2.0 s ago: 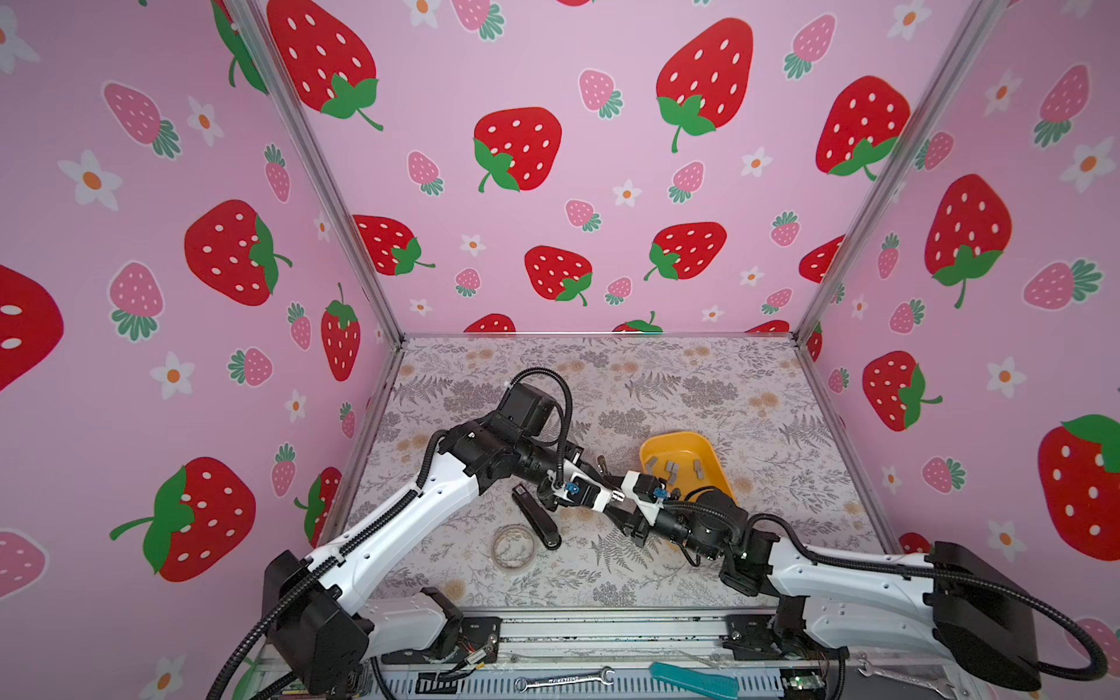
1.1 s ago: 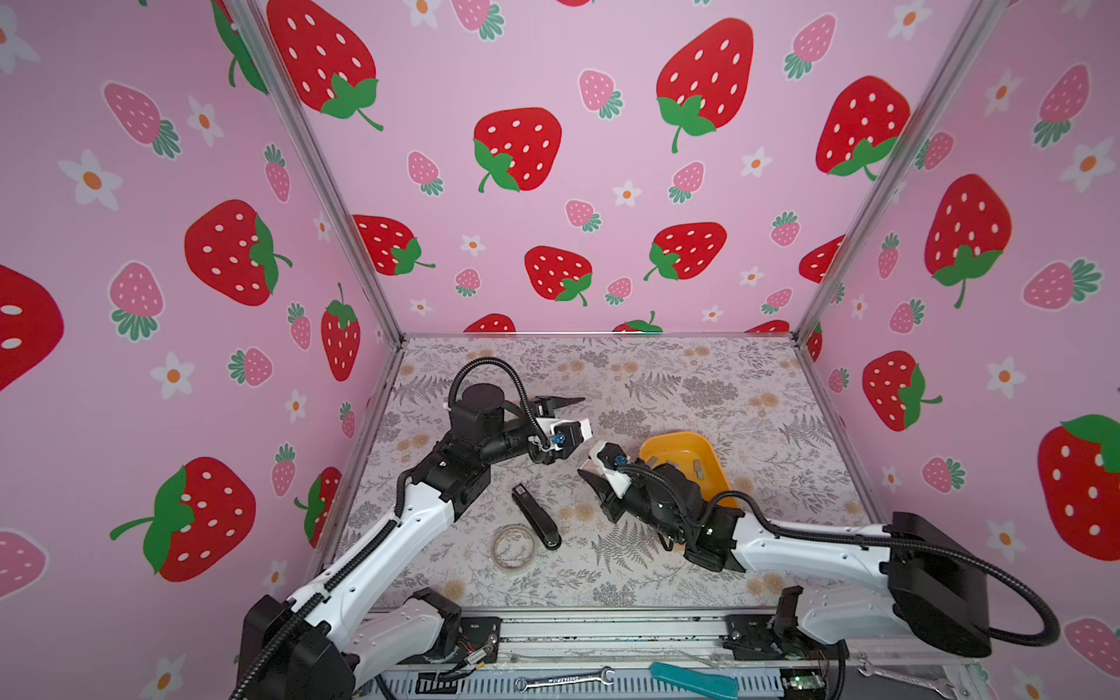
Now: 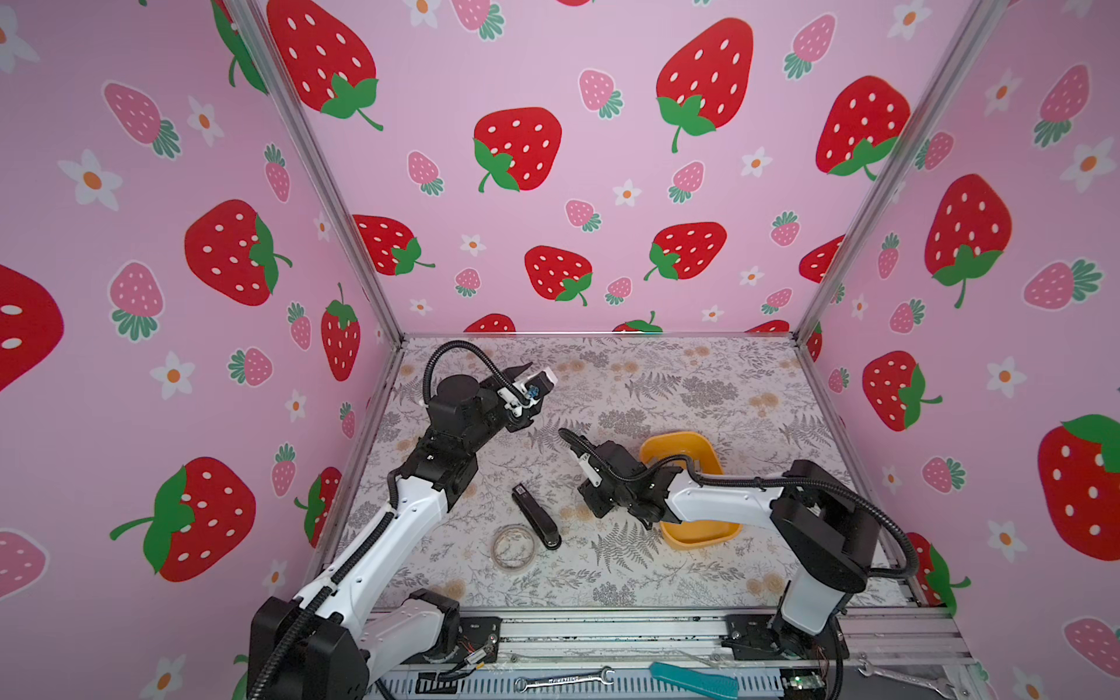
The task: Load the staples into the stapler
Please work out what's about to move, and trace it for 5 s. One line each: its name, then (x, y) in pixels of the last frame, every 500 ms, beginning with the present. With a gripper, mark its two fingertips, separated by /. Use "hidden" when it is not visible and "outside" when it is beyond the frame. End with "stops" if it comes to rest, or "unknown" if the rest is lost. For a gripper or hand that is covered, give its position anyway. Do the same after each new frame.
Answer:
left gripper: (532, 362)/(544, 397) (534, 364)/(544, 399) (535, 366)/(544, 401) (535, 365)/(544, 398) (543, 366)/(549, 402) (558, 406)/(556, 446) (565, 472)/(546, 505) (571, 506)/(541, 532) (560, 506)/(530, 530) (556, 510)/(527, 530) (552, 514)/(528, 527)
right gripper: (590, 485)/(579, 490) (593, 497)/(584, 503) (592, 506)/(581, 513) (592, 502)/(579, 509) (609, 482)/(590, 496) (660, 446)/(634, 462) (715, 416)/(687, 416) (721, 417)/(691, 414) (716, 421)/(687, 419) (705, 429)/(678, 423) (702, 429)/(675, 423)

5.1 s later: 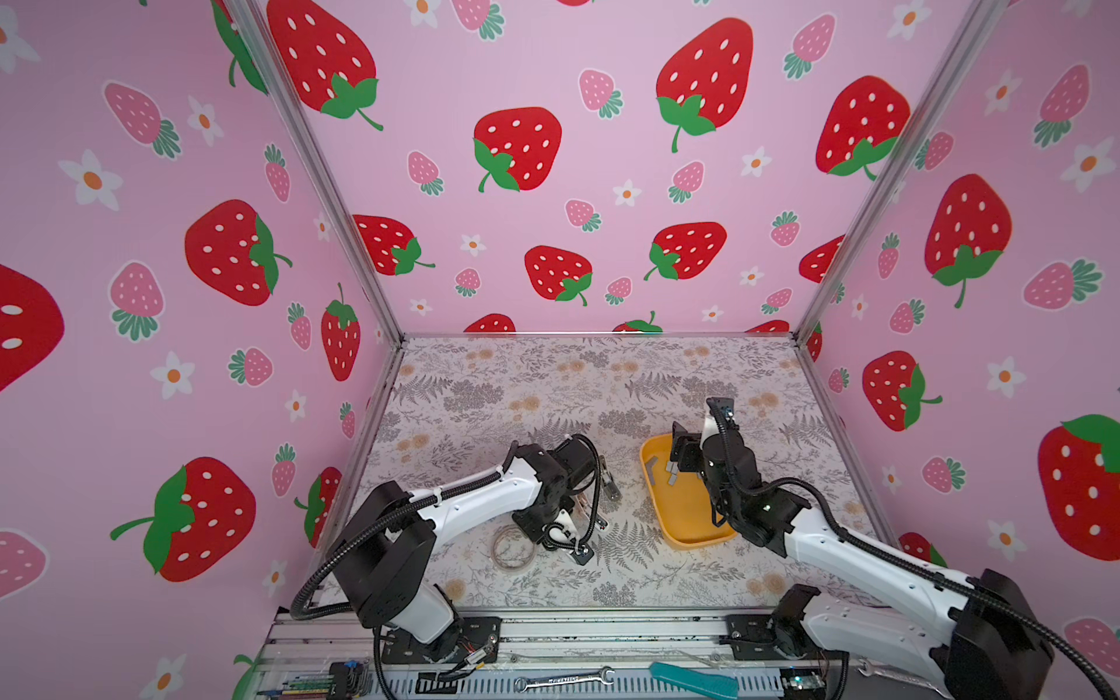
black stapler: (537, 516) (537, 516) hidden hidden (576, 484) (584, 477) (588, 460) (592, 462) stops
left gripper: (551, 514)/(529, 527) (549, 512)/(533, 523) (554, 502)/(540, 512) (567, 484)/(556, 498) (581, 474)/(575, 491) (586, 467)/(582, 484) (585, 450)/(587, 467) (588, 451)/(590, 469) stops
right gripper: (702, 429)/(674, 423) (702, 428)/(674, 423) (702, 427)/(674, 422) (695, 422)/(666, 422) (679, 418)/(648, 429) (653, 425)/(625, 448) (639, 434)/(617, 458) (637, 434)/(621, 456) stops

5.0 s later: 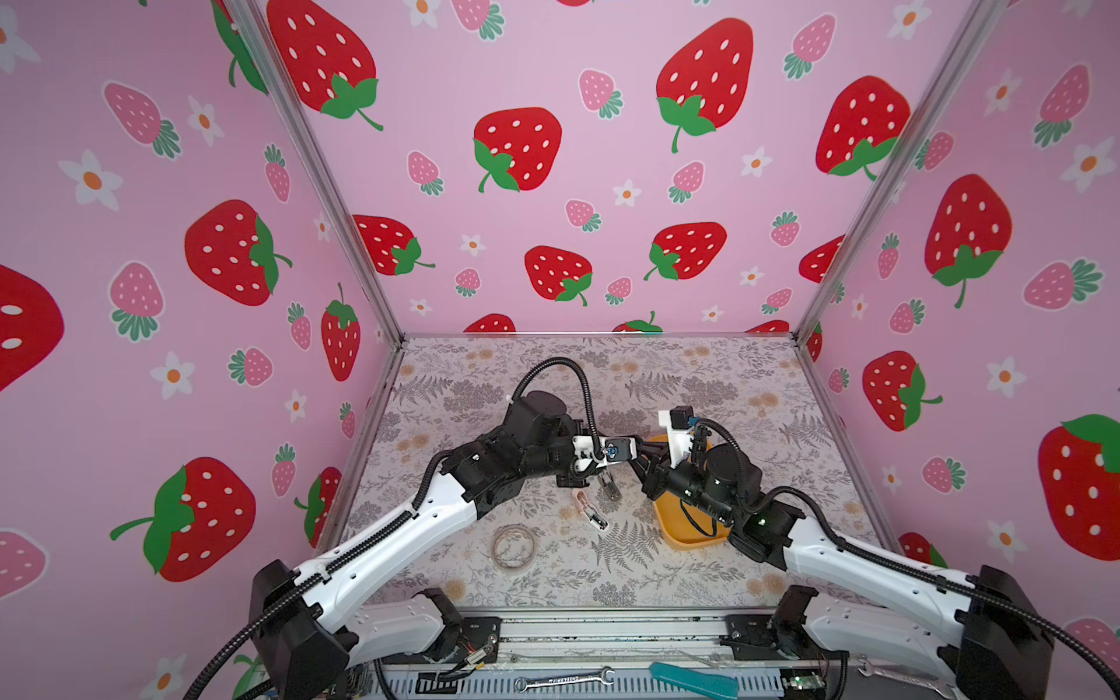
black stapler: (599, 462) (597, 459) (595, 456) (594, 460) (592, 466) (582, 481) (575, 490) (577, 492) (577, 493) (573, 492) (565, 490)
left gripper: (595, 453)/(597, 471) (590, 452)/(592, 469) (585, 450)/(587, 468) (587, 453)/(588, 470) (589, 456)/(589, 474) (586, 471)/(581, 488) (580, 480)/(574, 497) (581, 481)/(574, 499) (580, 481)/(573, 499) (575, 480)/(568, 497) (564, 478)/(557, 496)
right gripper: (635, 441)/(627, 457) (640, 435)/(632, 450) (645, 430)/(638, 442) (658, 427)/(646, 438) (673, 426)/(654, 435) (659, 443)/(644, 468) (625, 462)/(612, 496) (608, 474)/(598, 499) (610, 466)/(605, 502) (607, 474)/(604, 501) (596, 483)/(593, 498)

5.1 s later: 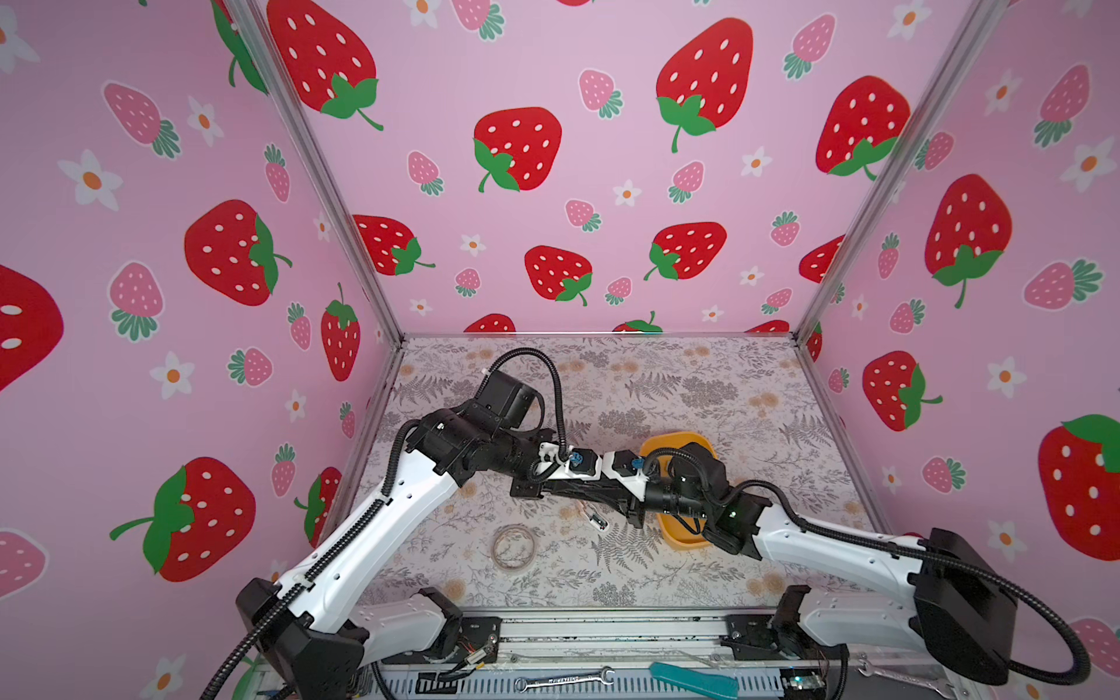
black stapler: (563, 490) (562, 488) (560, 486) (573, 485) (587, 483) (600, 481) (606, 455) (591, 466) (572, 485) (552, 505) (553, 507)
left gripper: (562, 478)/(555, 495) (558, 476)/(551, 494) (555, 474)/(548, 492) (556, 461)/(552, 481) (557, 447)/(556, 470) (558, 434)/(560, 459) (522, 381)/(540, 416) (490, 386)/(512, 421) (460, 406)/(482, 438) (430, 425)/(452, 455) (433, 427)/(454, 459)
right gripper: (593, 485)/(590, 497) (590, 484)/(586, 496) (586, 483)/(583, 495) (600, 485)/(596, 498) (614, 488)/(610, 500) (628, 490)/(623, 502) (647, 475)/(641, 488) (631, 488)/(623, 499) (607, 507)/(598, 517) (582, 526)/(572, 535) (579, 532)/(568, 540)

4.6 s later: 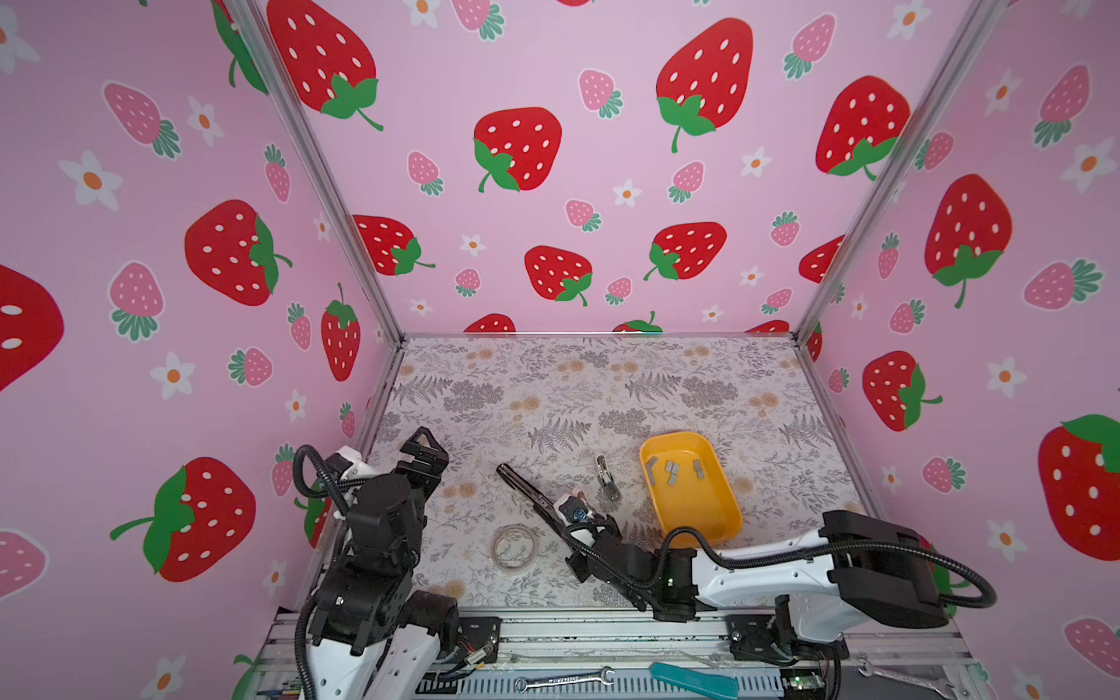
left gripper: (423, 429)/(446, 459) (436, 427)/(456, 459) (444, 425)/(463, 458) (452, 426)/(469, 461) (466, 432)/(477, 471) (485, 448)/(492, 484) (495, 464)/(502, 498) stops
right gripper: (577, 530)/(567, 539) (580, 532)/(568, 540) (581, 535)/(569, 542) (595, 518)/(580, 524) (629, 470)/(608, 475) (667, 449)/(648, 455) (689, 461)/(677, 467) (684, 473)/(674, 478) stops

